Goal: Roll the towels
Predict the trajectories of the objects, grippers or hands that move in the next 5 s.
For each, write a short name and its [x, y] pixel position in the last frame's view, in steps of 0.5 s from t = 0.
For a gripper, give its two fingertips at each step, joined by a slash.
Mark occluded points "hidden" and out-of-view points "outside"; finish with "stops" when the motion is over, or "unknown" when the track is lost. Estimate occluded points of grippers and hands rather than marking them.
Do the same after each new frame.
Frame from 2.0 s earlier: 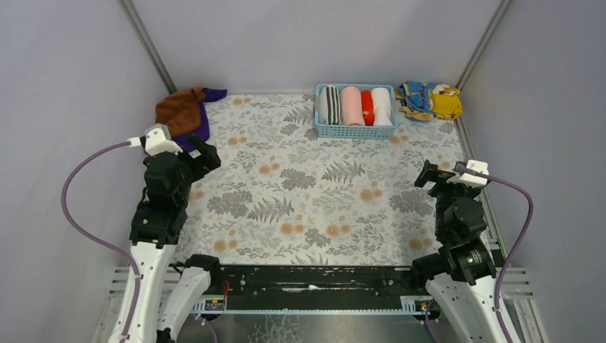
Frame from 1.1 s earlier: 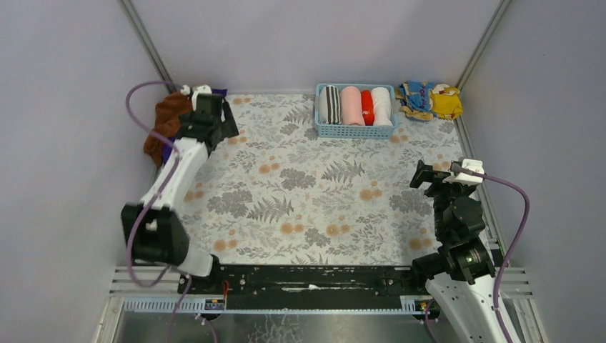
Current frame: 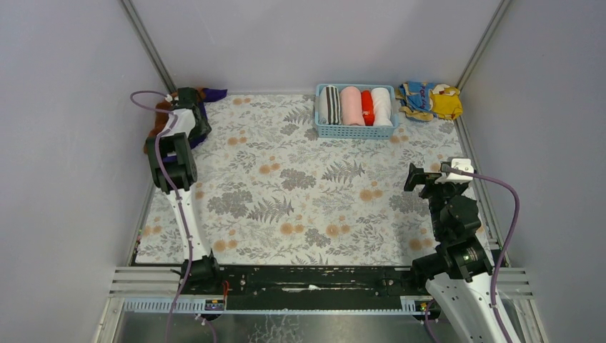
purple towel: [193, 128] [209, 134] [265, 113] [310, 112] [327, 184] [339, 214] [339, 215] [338, 214] [337, 210] [323, 191] [320, 196]
brown towel: [172, 118] [171, 120] [193, 127] [205, 131] stops
left gripper: [203, 102]/[194, 138] [232, 123]/[232, 129] [270, 90]/[270, 95] [301, 77]/[301, 80] [331, 155]/[326, 157] [330, 185]/[316, 183] [335, 184]/[322, 182] [335, 178]/[324, 176] [325, 165]/[321, 164] [293, 133]/[291, 136] [271, 147]/[269, 150]
right gripper: [405, 190]/[412, 164] [405, 191]/[411, 165] [405, 193]/[410, 165] [403, 194]/[408, 166] [392, 195]/[392, 170] [375, 193]/[370, 177] [373, 197]/[368, 182] [372, 199]/[366, 186] [369, 201]/[361, 189] [363, 202]/[355, 192] [355, 209]/[348, 200]

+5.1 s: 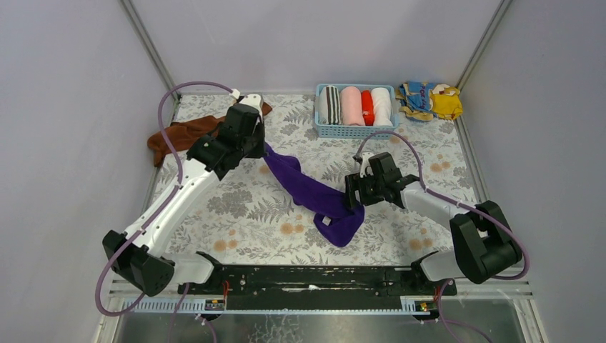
purple towel: [319, 197] [316, 188] [322, 166] [329, 167] [320, 175] stops
left gripper: [265, 151]/[263, 153] [258, 142]/[256, 145] [256, 125]/[255, 128] [247, 152]/[246, 156] [244, 176]/[243, 180] [237, 176]/[236, 179] [235, 176]/[234, 179] stops
right gripper: [353, 210]/[347, 202] [357, 202]/[353, 198] [369, 176]/[366, 171] [370, 194]/[367, 188] [365, 196]/[363, 187] [363, 187]/[361, 180] [369, 191]/[365, 187] [375, 202]/[370, 197] [380, 208]/[372, 201] [383, 212]/[373, 201] [383, 213]/[373, 199]

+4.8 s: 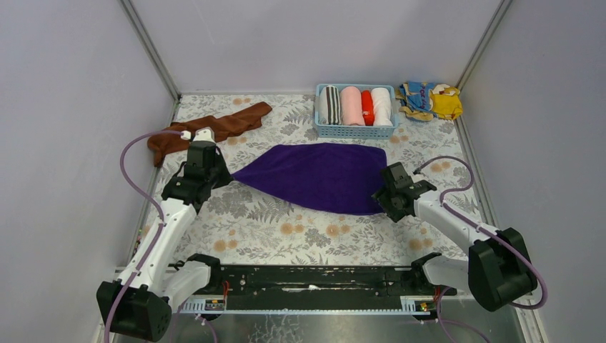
purple towel: [321, 176] [321, 176] [321, 172] [318, 153] [318, 165] [320, 192] [325, 185] [327, 179] [327, 185] [326, 190] [325, 191]
left gripper: [233, 176]/[232, 179] [232, 176]/[231, 179] [228, 169]/[227, 172] [209, 131]/[209, 135] [216, 133]/[215, 137] [233, 152]/[231, 155] [250, 143]/[248, 146] [250, 144]/[248, 147] [246, 166]/[245, 170] [244, 189]/[243, 193] [244, 203]/[243, 207]
right gripper: [383, 212]/[372, 197] [382, 212]/[375, 201] [387, 201]/[384, 196] [414, 159]/[412, 155] [414, 154]/[411, 150] [402, 164]/[399, 161] [398, 153]/[395, 150] [399, 148]/[397, 145] [404, 168]/[401, 165] [405, 189]/[402, 185] [402, 200]/[400, 196]

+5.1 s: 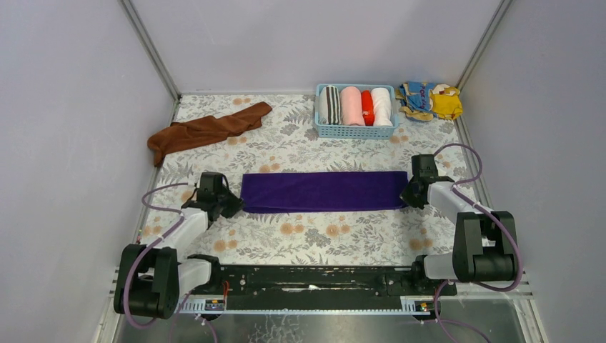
left gripper: [244, 203]/[243, 207] [243, 199]/[242, 203] [244, 207]/[243, 210] [249, 209]/[242, 217] [246, 182]/[224, 206] [255, 180]/[243, 191] [258, 174]/[247, 183] [258, 183]/[246, 194] [257, 186]/[240, 201] [250, 165]/[231, 188] [237, 143]/[230, 179]
right gripper: [402, 200]/[400, 196] [403, 197]/[400, 193] [404, 196]/[401, 192] [406, 198]/[401, 192] [415, 188]/[401, 179] [400, 179]/[382, 171] [409, 173]/[390, 161] [409, 189]/[393, 176] [413, 198]/[397, 185] [419, 187]/[402, 177] [416, 185]/[402, 179]

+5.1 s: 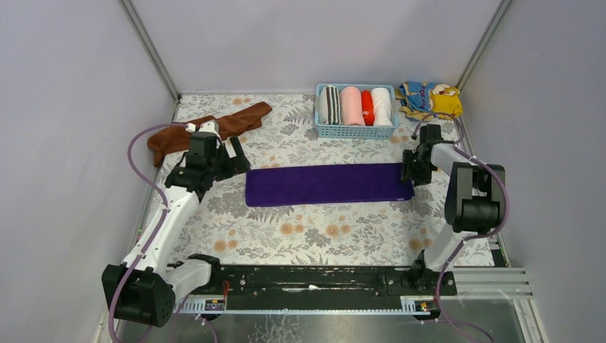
purple towel: [329, 184] [348, 184] [366, 185] [350, 184] [337, 183] [331, 183] [330, 183] stops
left gripper: [234, 137]/[230, 176] [235, 139]/[231, 177] [237, 140]/[232, 178] [248, 146]/[243, 183] [252, 151]/[248, 191] [263, 165]/[258, 195] [286, 192]/[275, 199] [290, 195]/[283, 201] stops
right gripper: [416, 185]/[402, 180] [426, 181]/[417, 177] [436, 176]/[431, 173] [397, 170]/[393, 169] [349, 169]/[345, 167] [324, 169]/[320, 167] [316, 171]/[312, 169] [310, 175]/[306, 173] [306, 177]/[302, 175] [306, 180]/[298, 177] [319, 186]/[306, 182]

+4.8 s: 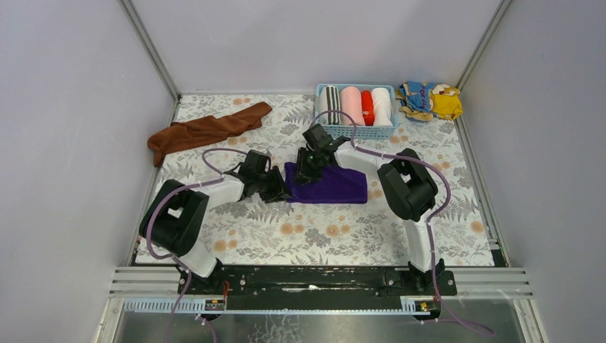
purple towel: [326, 184] [326, 184] [325, 184] [319, 186] [312, 188] [311, 188] [310, 188] [307, 191] stops
left gripper: [290, 194]/[283, 201] [298, 190]/[284, 196] [305, 185]/[285, 191] [297, 177]/[277, 186] [290, 169]/[270, 180] [288, 168]/[266, 180] [287, 167]/[261, 180] [290, 163]/[265, 174] [293, 160]/[267, 167] [296, 160]/[268, 165] [308, 162]/[281, 166]
right gripper: [308, 184]/[295, 180] [335, 189]/[321, 184] [361, 193]/[344, 187] [358, 183]/[339, 175] [356, 173]/[333, 162] [362, 174]/[339, 163] [368, 176]/[344, 166] [339, 202]/[320, 198] [314, 224]/[299, 225] [323, 216]/[309, 218] [324, 224]/[311, 227]

